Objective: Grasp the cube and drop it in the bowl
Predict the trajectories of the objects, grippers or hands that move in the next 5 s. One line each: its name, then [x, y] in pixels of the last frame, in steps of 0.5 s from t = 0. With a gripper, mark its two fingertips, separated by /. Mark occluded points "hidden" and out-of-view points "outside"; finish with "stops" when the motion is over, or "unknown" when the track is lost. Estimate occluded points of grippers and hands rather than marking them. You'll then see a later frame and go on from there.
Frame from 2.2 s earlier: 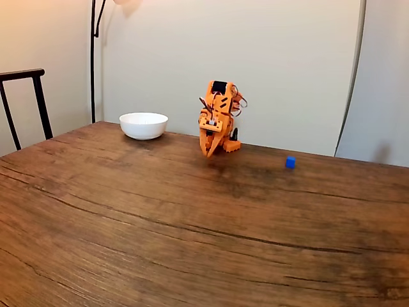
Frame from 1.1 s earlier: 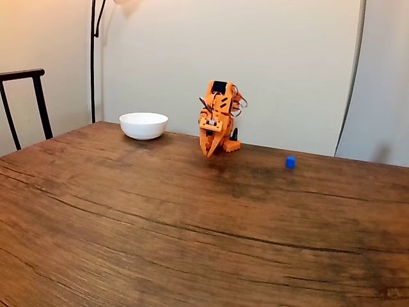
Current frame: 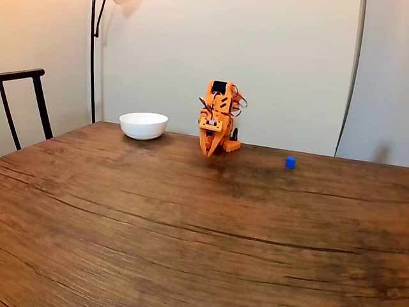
gripper: [206, 153]/[206, 153] [206, 153]/[206, 153] [206, 153]/[206, 153] [206, 153]/[206, 153] [206, 153]/[206, 153] [231, 125]/[231, 125] [279, 103]/[279, 103] [287, 106]/[287, 106] [299, 128]/[298, 129] [307, 142]/[299, 147] [304, 152]/[301, 159]

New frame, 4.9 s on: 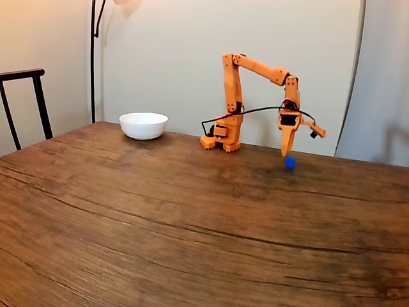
blue cube: [290, 162] [290, 162] [290, 162] [291, 162] [291, 162] [294, 163] [294, 151] [278, 123] [228, 102] [172, 89] [150, 89]
gripper: [306, 150]/[302, 157] [307, 160]/[304, 168] [306, 162]/[304, 168] [306, 162]/[305, 167] [306, 162]/[305, 164] [308, 166]/[307, 168] [312, 155]/[309, 157] [302, 123]/[295, 125] [227, 98]/[219, 100] [159, 83]/[158, 86] [137, 71]/[140, 75]

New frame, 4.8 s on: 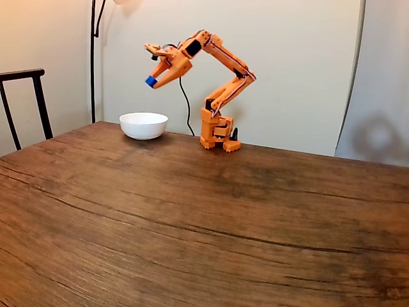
blue cube: [151, 81] [150, 101] [146, 124] hidden hidden hidden hidden hidden hidden hidden hidden
gripper: [141, 73]/[143, 76] [140, 93]/[144, 96] [141, 104]/[152, 113] [138, 102]/[146, 108] [157, 97]/[157, 98] [200, 96]/[198, 97] [207, 105]/[207, 105] [203, 136]/[203, 136] [199, 144]/[199, 144] [203, 151]/[203, 151] [203, 152]/[203, 152]

